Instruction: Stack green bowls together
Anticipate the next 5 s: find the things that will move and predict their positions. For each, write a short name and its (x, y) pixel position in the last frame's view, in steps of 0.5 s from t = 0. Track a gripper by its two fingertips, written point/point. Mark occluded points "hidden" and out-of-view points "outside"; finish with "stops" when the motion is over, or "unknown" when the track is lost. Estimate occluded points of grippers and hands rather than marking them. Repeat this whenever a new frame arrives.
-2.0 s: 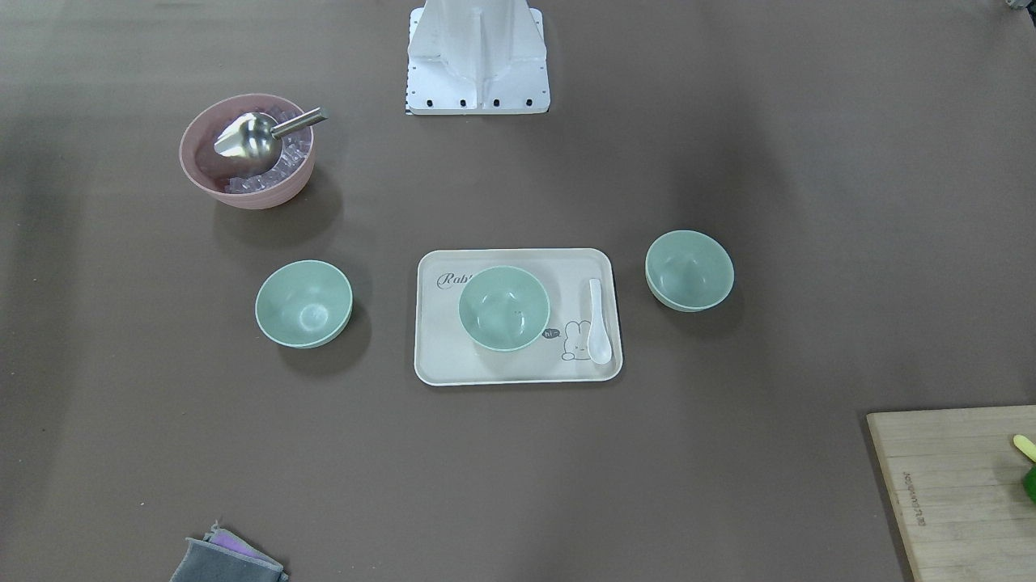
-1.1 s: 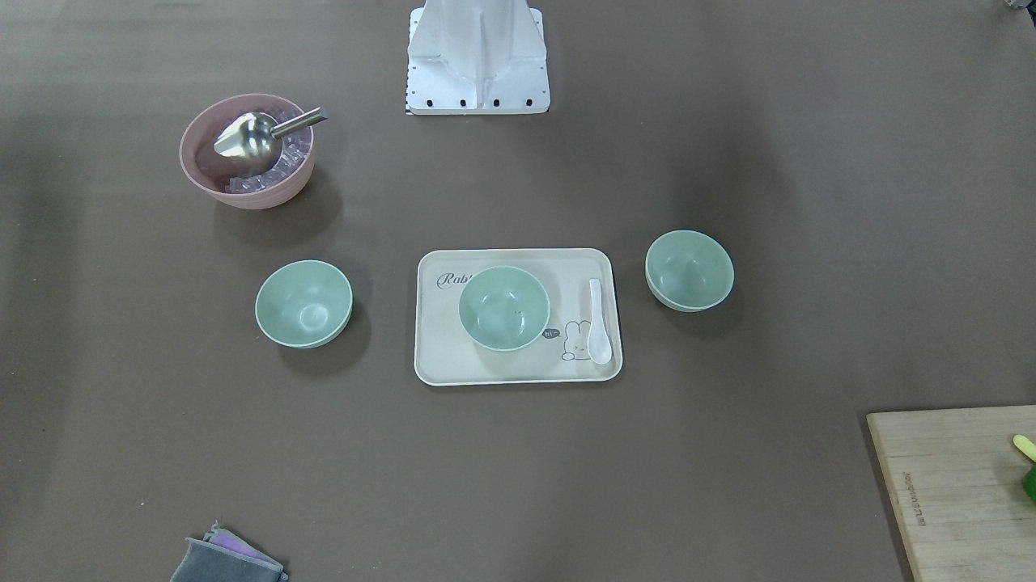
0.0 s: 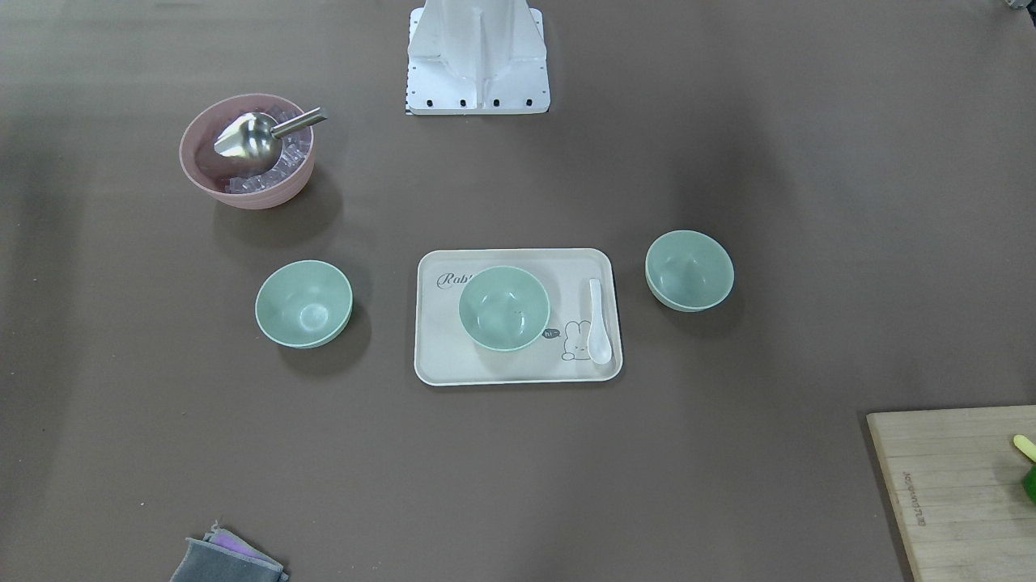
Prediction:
robot's left gripper: outside outside outside outside outside outside outside outside outside/(1000, 227) (905, 259)/(846, 258) (791, 284)/(737, 285)

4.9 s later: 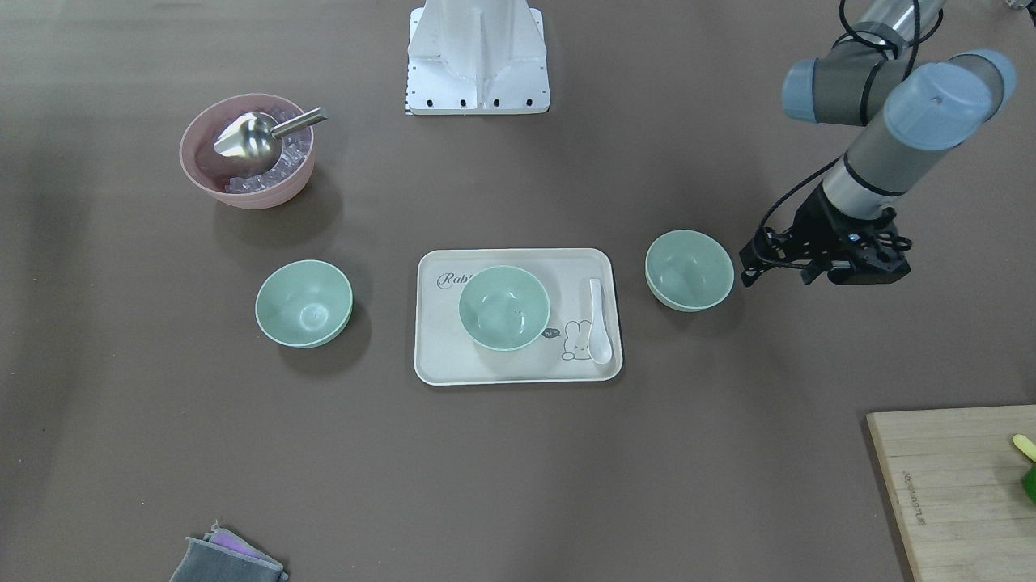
green bowl: (690, 270) (690, 270) (689, 270) (684, 273) (678, 275) (669, 278) (657, 280) (647, 282) (647, 283) (647, 284) (604, 282)
robot's left gripper: (803, 281)/(748, 283) (761, 283)/(708, 284) (743, 280)/(697, 280) (719, 281)/(709, 281) (722, 275)/(720, 275) (697, 276)/(695, 276) (687, 279)/(685, 279) (687, 280)/(685, 281) (687, 281)/(685, 281) (687, 281)/(684, 281) (655, 280)/(653, 281)
robot's right gripper: outside outside outside outside outside (116, 303)/(40, 315) (247, 301)/(182, 313) (290, 299)/(231, 310) (291, 306)/(255, 312) (273, 312)/(269, 312) (273, 316)/(271, 317)

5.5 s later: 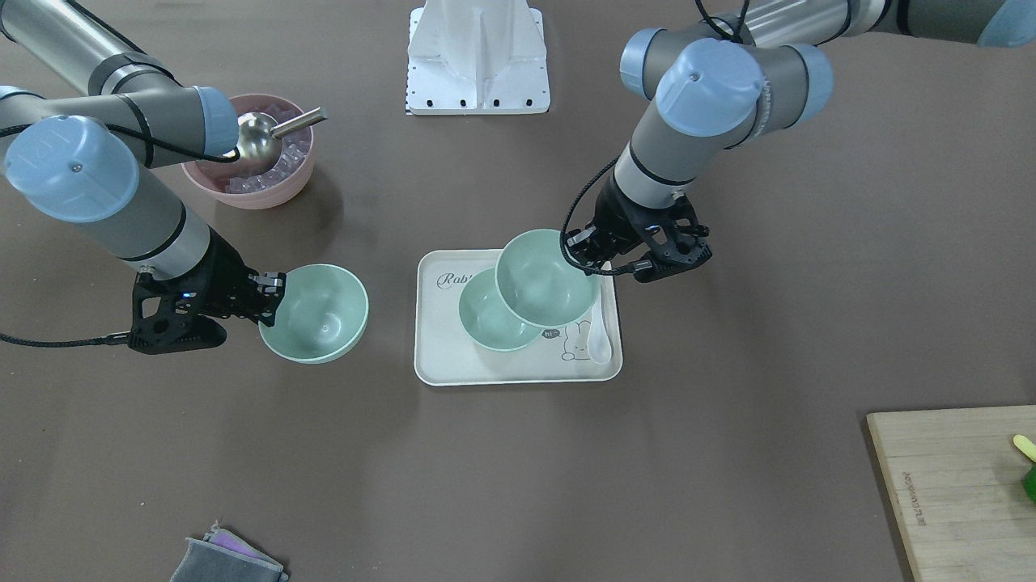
green bowl: (546, 278) (521, 284) (503, 290) (503, 298) stops
green bowl: (314, 314) (303, 318) (295, 322) stops
robot's left gripper: (590, 271)/(588, 272) (548, 277)/(545, 278) (543, 278)/(541, 279) (543, 288)/(541, 289) (541, 293)/(539, 294) stops
robot's right gripper: (270, 322)/(267, 323) (250, 329)/(247, 329) stops

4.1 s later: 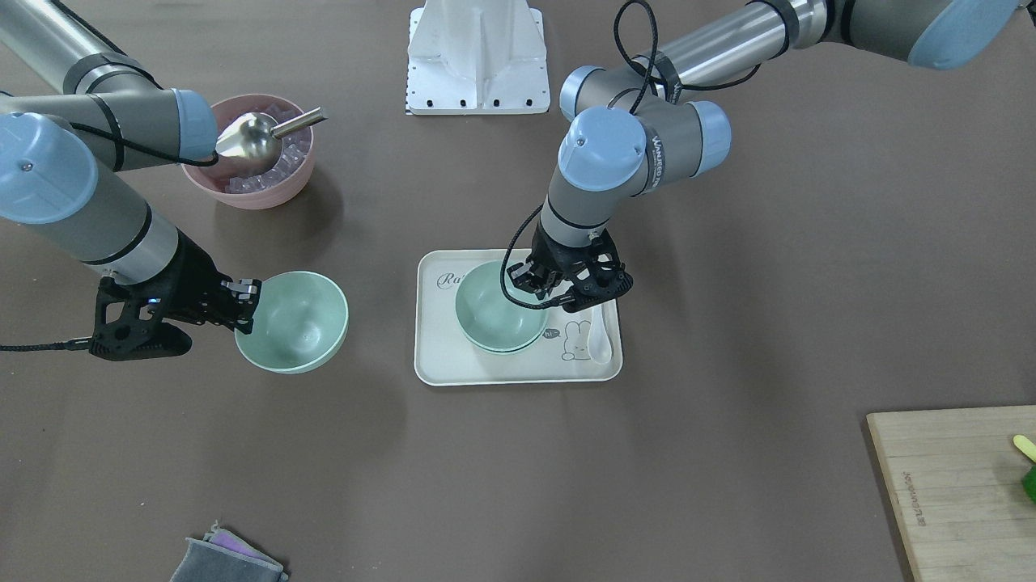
green bowl: (291, 322) (292, 322) (293, 322) (318, 314) (371, 299) (425, 283) (474, 276) (505, 283) (504, 288) stops
robot's left gripper: (539, 296)/(537, 296) (540, 296)/(537, 296) (543, 297)/(539, 299) (558, 293)/(519, 304) (595, 289)/(540, 303) (660, 283)/(604, 292) (701, 279)/(644, 286) stops
robot's right gripper: (247, 330)/(243, 330) (247, 330)/(244, 330) (247, 330)/(244, 330) (249, 329)/(245, 330) (270, 322)/(267, 322) (354, 293)/(350, 293) (442, 281)/(439, 281) (458, 285)/(455, 285) (454, 290)/(451, 289) (456, 299)/(453, 299) (458, 298)/(455, 297)

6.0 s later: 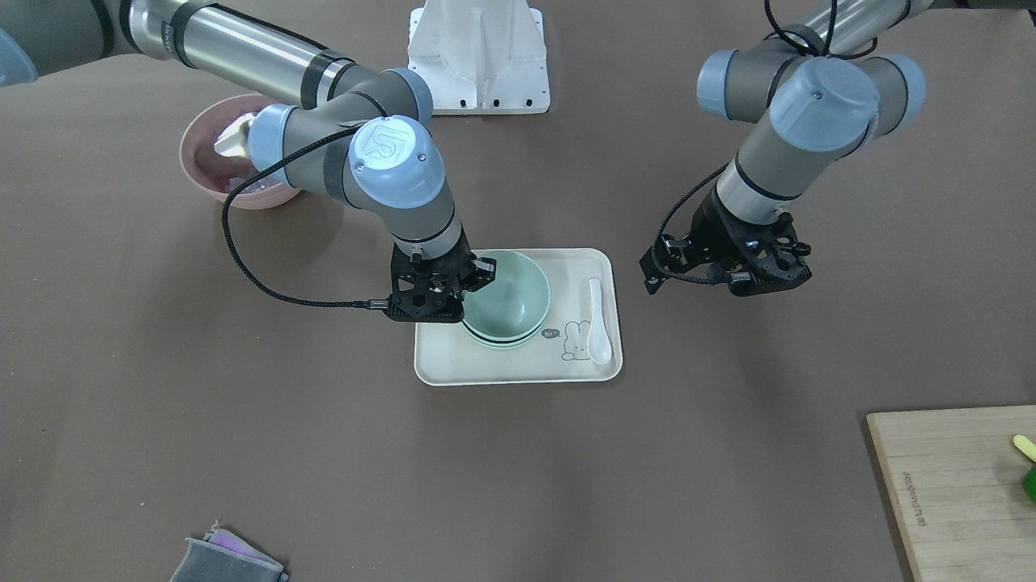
robot's left gripper: (705, 282)/(649, 290) (704, 282)/(649, 290) (706, 284)/(650, 292) (743, 287)/(686, 296) (927, 255)/(859, 263) outside outside outside outside stops
robot's right gripper: (461, 298)/(458, 298) (460, 305)/(457, 305) (476, 305)/(449, 305) (461, 313)/(398, 310) (298, 305)/(226, 304) (40, 303)/outside outside outside outside outside outside

